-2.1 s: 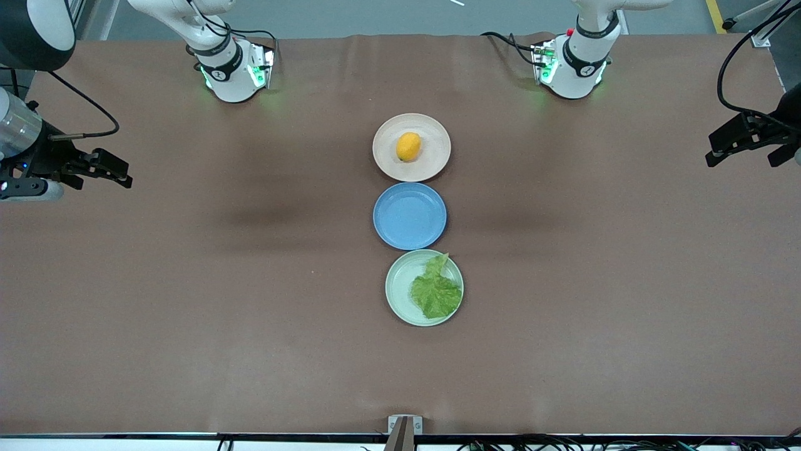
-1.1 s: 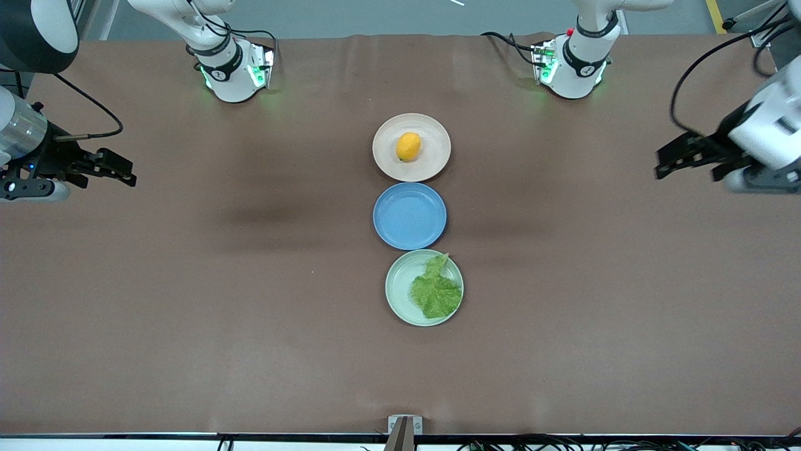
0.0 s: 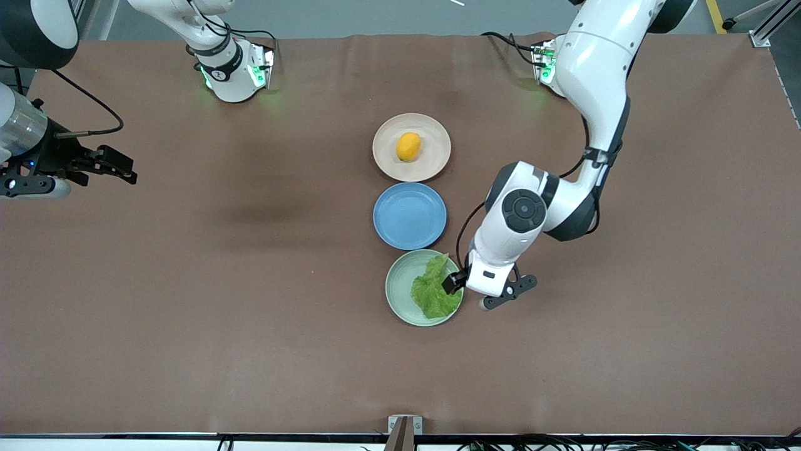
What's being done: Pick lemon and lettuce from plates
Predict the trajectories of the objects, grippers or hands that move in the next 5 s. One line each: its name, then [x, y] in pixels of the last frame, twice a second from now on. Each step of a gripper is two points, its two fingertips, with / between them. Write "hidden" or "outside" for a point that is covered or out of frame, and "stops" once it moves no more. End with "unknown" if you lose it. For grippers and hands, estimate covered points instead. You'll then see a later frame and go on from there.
yellow lemon: [408, 147] [408, 147] [408, 147] [408, 147] [408, 147] [408, 147] [398, 152] [383, 162] [361, 173] [264, 216] [224, 243]
green lettuce leaf: [436, 289] [436, 289] [436, 289] [436, 289] [439, 291] [446, 294] [475, 284] [519, 265] [560, 249] [563, 255] [562, 258]
robot's left gripper: [454, 288]/[484, 273] [435, 292]/[462, 276] [436, 289]/[456, 276] [434, 285]/[450, 275] [440, 282]/[443, 280] [437, 288]/[438, 287] [496, 273]/[497, 273] [546, 244]/[547, 243] [560, 239]/[562, 239] [563, 243]/[577, 242] [604, 216]/[641, 213]
robot's right gripper: [89, 182]/[134, 180] [88, 184]/[133, 181] [103, 201]/[146, 199] [216, 183]/[254, 191] [336, 152]/[366, 167] [382, 146]/[409, 159] [390, 144]/[417, 155] [397, 146]/[415, 153] [353, 172]/[374, 178] [246, 223]/[269, 225] [214, 248]/[236, 247]

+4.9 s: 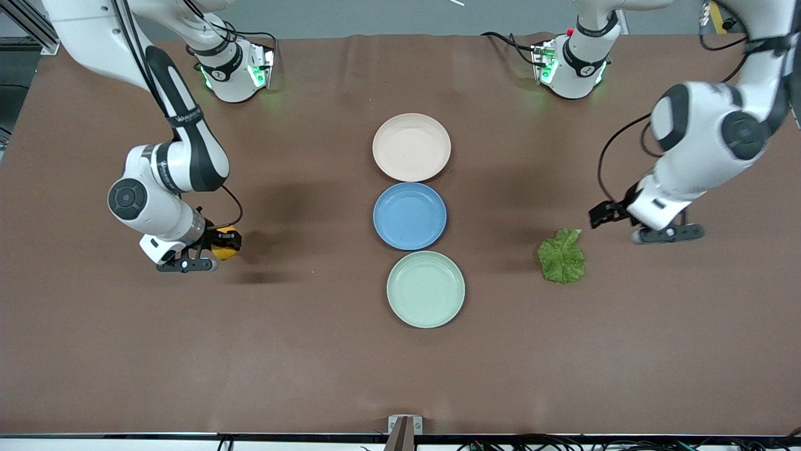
robot's left gripper: [595, 222]/[631, 219] [663, 189]/[706, 185] [700, 175]/[748, 172] [702, 173]/[752, 172] [704, 172]/[754, 170] [701, 167]/[752, 166] [692, 162]/[744, 163] [696, 162]/[748, 162] stops
robot's right gripper: [215, 248]/[236, 247] [220, 246]/[241, 245] [215, 248]/[242, 246] [184, 250]/[219, 248] [131, 242]/[171, 241] [94, 244]/[138, 244] [100, 232]/[143, 231] [95, 216]/[139, 215] [96, 191]/[140, 190] [93, 182]/[137, 180] [87, 181]/[132, 179]

